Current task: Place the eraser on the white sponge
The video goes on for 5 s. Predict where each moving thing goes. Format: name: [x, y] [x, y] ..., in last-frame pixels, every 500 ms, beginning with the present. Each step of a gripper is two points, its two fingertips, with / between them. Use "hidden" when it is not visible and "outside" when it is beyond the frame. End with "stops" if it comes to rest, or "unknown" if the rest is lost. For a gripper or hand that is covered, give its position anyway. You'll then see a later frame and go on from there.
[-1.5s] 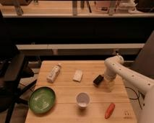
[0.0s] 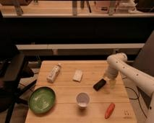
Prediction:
black eraser: [100, 85] [100, 85] [100, 86] [101, 86] [101, 87] [102, 87] [102, 88] [103, 88] [101, 88] [99, 87] [97, 86]
robot's right gripper: [111, 87]/[103, 75] [112, 84]/[102, 72] [109, 85]/[98, 74] [107, 88]/[95, 79] [108, 89]/[98, 80] [110, 90]/[98, 81] [108, 90]/[99, 82] [106, 86]/[101, 82] [104, 84]/[103, 83] [103, 83]/[102, 82] [100, 81]/[99, 80]

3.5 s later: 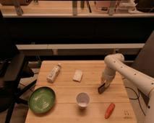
black eraser: [103, 88] [101, 88] [99, 87] [97, 86] [96, 85] [94, 84] [92, 84] [91, 83] [89, 82] [87, 81] [85, 81]
robot's right gripper: [106, 86]/[101, 82] [104, 84]/[103, 83] [103, 83]/[102, 82] [100, 81]/[99, 80] [95, 80]/[93, 79] [93, 77]/[92, 77] [91, 76]/[90, 76] [88, 76]/[87, 76] [87, 76]/[86, 76] stops

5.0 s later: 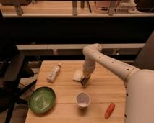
black eraser: [85, 81] [85, 81] [85, 81] [85, 81] [85, 82] [85, 82] [84, 82] [84, 82] stops

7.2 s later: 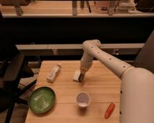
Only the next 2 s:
black eraser: [81, 77] [80, 77] [81, 78] [81, 78] [84, 79]
robot's right gripper: [83, 73]/[82, 73] [82, 73]/[79, 72] [84, 75]/[78, 74] [85, 75]/[79, 73] [88, 75]/[74, 71]

